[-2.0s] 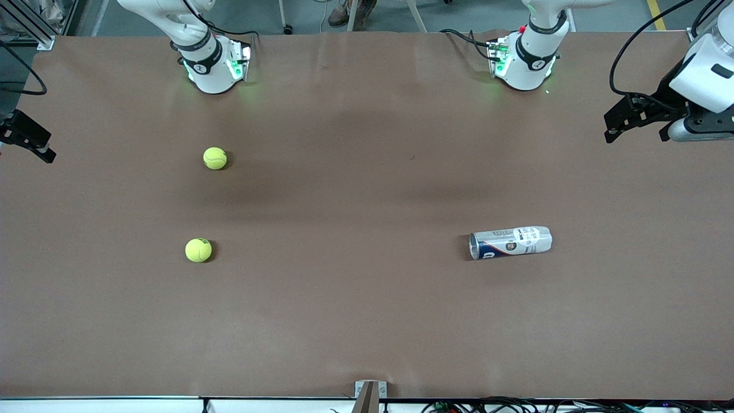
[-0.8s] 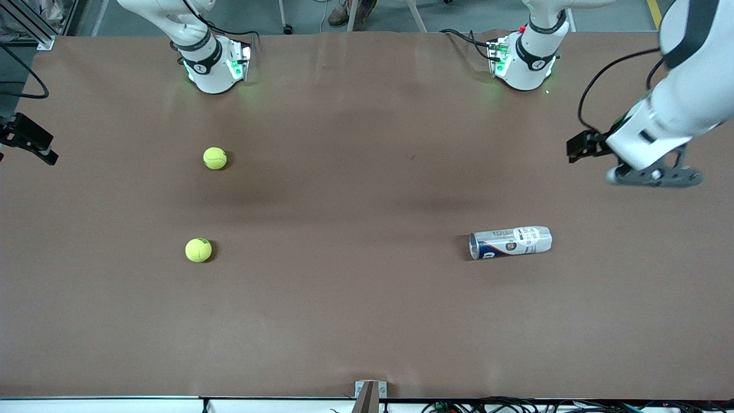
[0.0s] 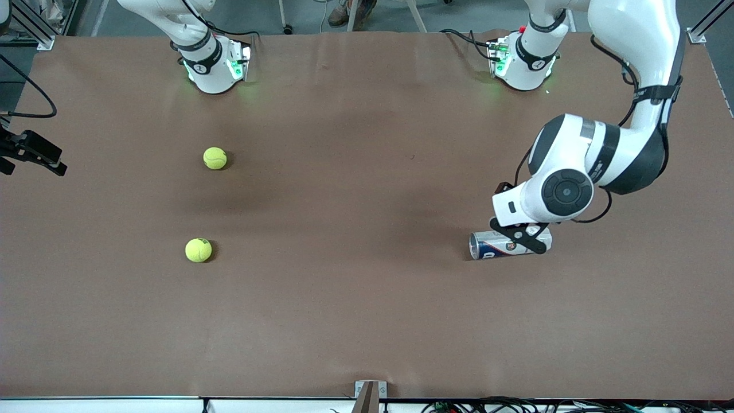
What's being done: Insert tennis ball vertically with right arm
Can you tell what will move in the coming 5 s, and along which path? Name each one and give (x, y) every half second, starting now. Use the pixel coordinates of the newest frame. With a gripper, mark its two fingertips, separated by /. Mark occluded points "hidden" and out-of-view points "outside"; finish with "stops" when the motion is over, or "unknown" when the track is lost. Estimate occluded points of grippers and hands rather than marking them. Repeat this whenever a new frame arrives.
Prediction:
tennis ball can: (510, 242) (510, 242) (510, 242) (510, 242) (510, 242) (510, 243) (511, 245) (512, 247) (510, 248) (493, 251) (437, 255)
robot's left gripper: (507, 196)/(540, 213) (519, 206)/(542, 233) (530, 217)/(546, 247) (530, 226)/(542, 256) (518, 225)/(527, 255) (513, 227)/(520, 257) (514, 228)/(521, 257) (512, 232)/(518, 258) (513, 238)/(517, 255) (494, 241)/(498, 258) (436, 239)/(440, 257)

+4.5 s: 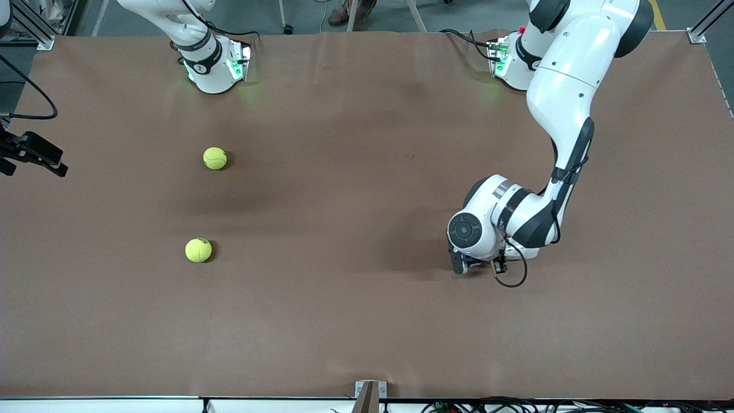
tennis ball can: (499, 250) (442, 255) (385, 259) (359, 257) (349, 245) (344, 229) stops
robot's left gripper: (498, 241)/(502, 258) (442, 238)/(446, 256) (390, 251)/(397, 269) (359, 257)/(368, 273) (345, 245)/(355, 260) (341, 228)/(351, 242) stops

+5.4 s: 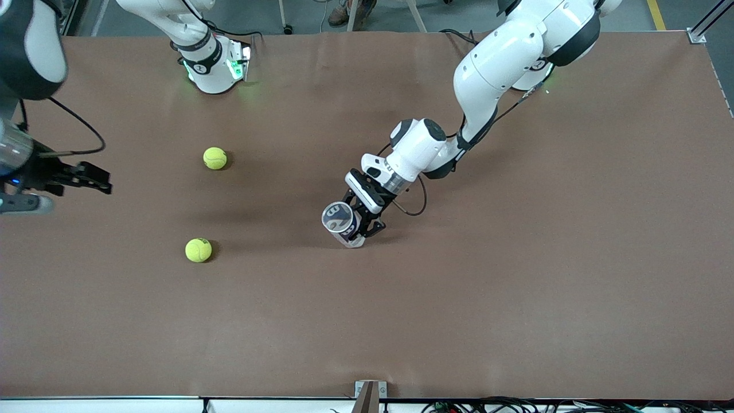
yellow tennis ball: (198, 250) (198, 250) (198, 250) (198, 250) (198, 250) (198, 250) (196, 250) (196, 250) (205, 246) (242, 237) (301, 226)
robot's right gripper: (63, 191)/(107, 190) (124, 208)/(165, 201) (169, 229)/(204, 222) (156, 251)/(190, 248) (163, 255)/(195, 252) (174, 255)/(204, 252) (178, 253)/(206, 250) (184, 252)/(204, 250) (189, 251)/(210, 248) (229, 240)/(253, 238) (316, 208)/(340, 212)

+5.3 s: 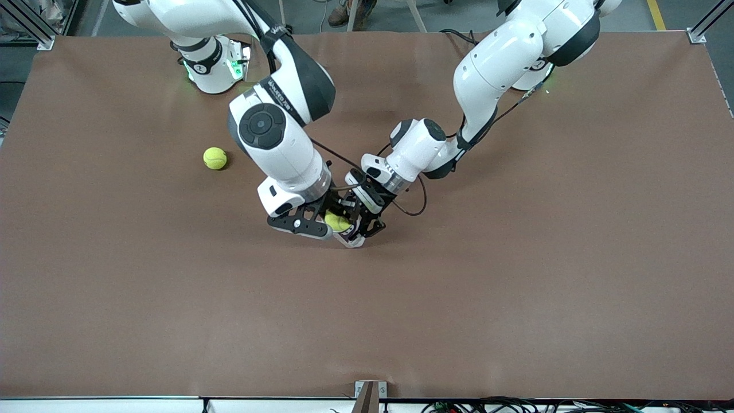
robot's right gripper: (327, 216)/(350, 221) (315, 218)/(339, 223) (319, 213)/(343, 217) (319, 214)/(343, 219) (313, 213)/(348, 220) (271, 197)/(307, 207) (189, 200)/(227, 206) (178, 196)/(212, 199) (175, 174)/(207, 173) (179, 163)/(209, 160) (188, 160)/(216, 157)

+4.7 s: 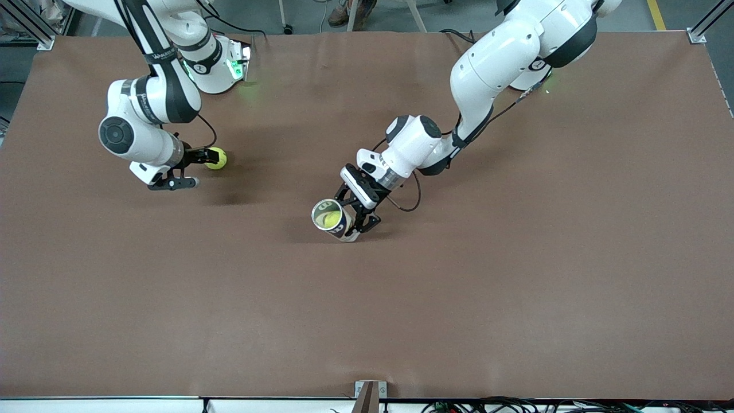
yellow tennis ball: (214, 158) (214, 158) (214, 158) (213, 158) (208, 163) (203, 188) (252, 222) (303, 222) (324, 221) stops
robot's right gripper: (185, 163)/(214, 160) (189, 160)/(217, 157) (195, 162)/(223, 160) (202, 161)/(220, 160) (200, 164)/(218, 162) (190, 192)/(211, 189) (242, 230)/(264, 227) (299, 231)/(321, 231) (313, 224)/(335, 224) (314, 214)/(336, 214) (309, 213)/(340, 214)

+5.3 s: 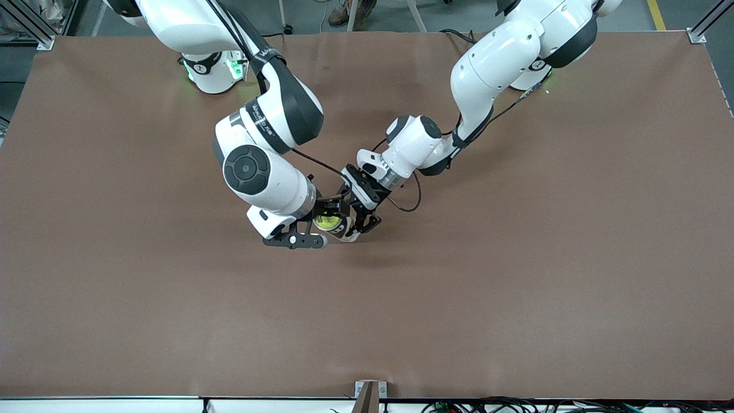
yellow tennis ball: (328, 218) (331, 217) (337, 215) (344, 215) stops
robot's left gripper: (333, 218)/(346, 235) (333, 218)/(347, 235) (334, 216)/(350, 236) (338, 210)/(356, 234) (349, 209)/(368, 233) (372, 219)/(392, 242) (414, 238)/(437, 263) (461, 257)/(489, 280) (511, 254)/(549, 270) (588, 230)/(634, 239) (634, 165)/(686, 170)
robot's right gripper: (306, 213)/(341, 214) (267, 202)/(305, 205) (142, 196)/(185, 206) (27, 189)/(77, 197) (14, 186)/(63, 194) outside/(28, 182) outside/(33, 179) outside/(41, 177) (2, 167)/(52, 172) (10, 168)/(58, 172) (10, 166)/(59, 170)

